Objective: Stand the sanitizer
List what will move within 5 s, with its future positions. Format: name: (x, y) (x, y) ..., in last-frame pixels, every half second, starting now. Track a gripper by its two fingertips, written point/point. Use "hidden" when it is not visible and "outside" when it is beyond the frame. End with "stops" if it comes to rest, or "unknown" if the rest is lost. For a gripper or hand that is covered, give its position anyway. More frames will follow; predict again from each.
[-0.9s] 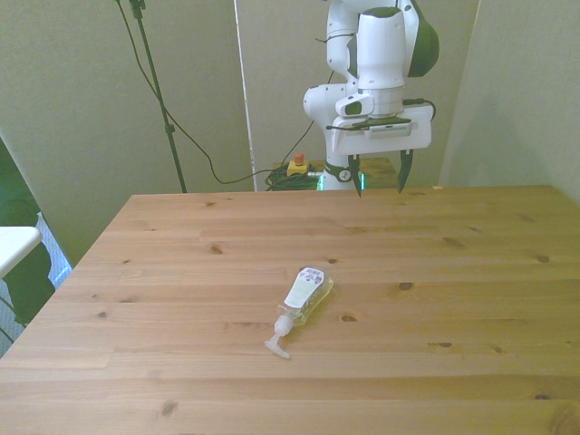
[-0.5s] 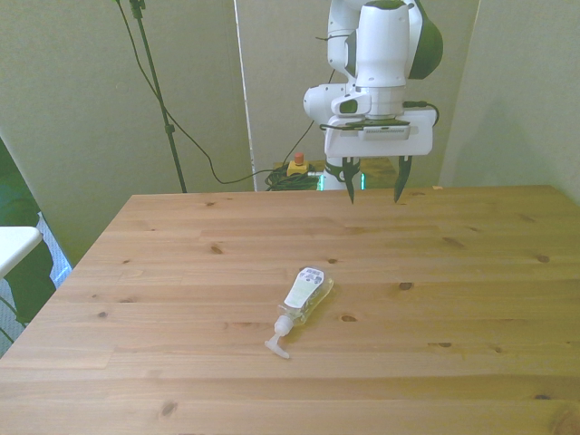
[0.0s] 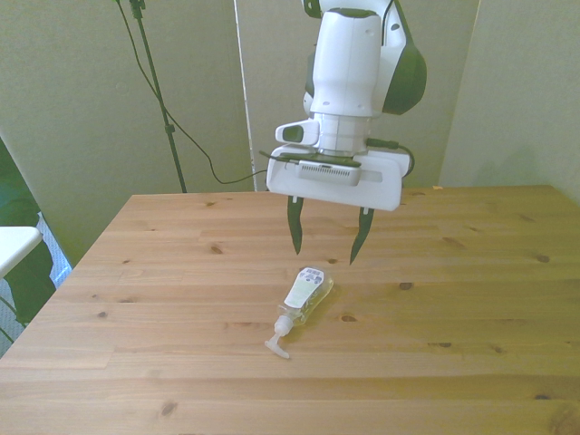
clear sanitizer pump bottle: (301, 305) (301, 305) (301, 305) (301, 305) (302, 305) (310, 306) (318, 306) (327, 306) (338, 303) (344, 299) (346, 294)
robot gripper: (298, 255)/(351, 265) (263, 307)/(314, 323) (258, 337)/(307, 355) (256, 343)/(299, 358) (265, 341)/(291, 348) (278, 319)/(299, 325) (291, 297)/(308, 301) (305, 279)/(318, 281) (322, 271)/(333, 275) (331, 264)/(342, 268) (326, 256)/(353, 268)

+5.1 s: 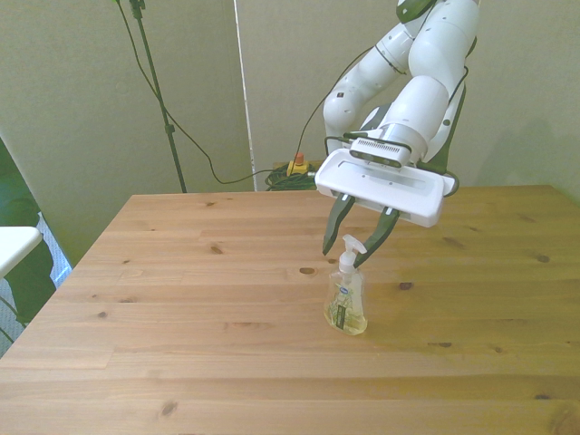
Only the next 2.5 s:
robot gripper: (324, 255)/(355, 267) (339, 257)/(391, 276) (372, 254)/(430, 265) (405, 252)/(457, 251) (431, 250)/(474, 237) (428, 245)/(467, 230)

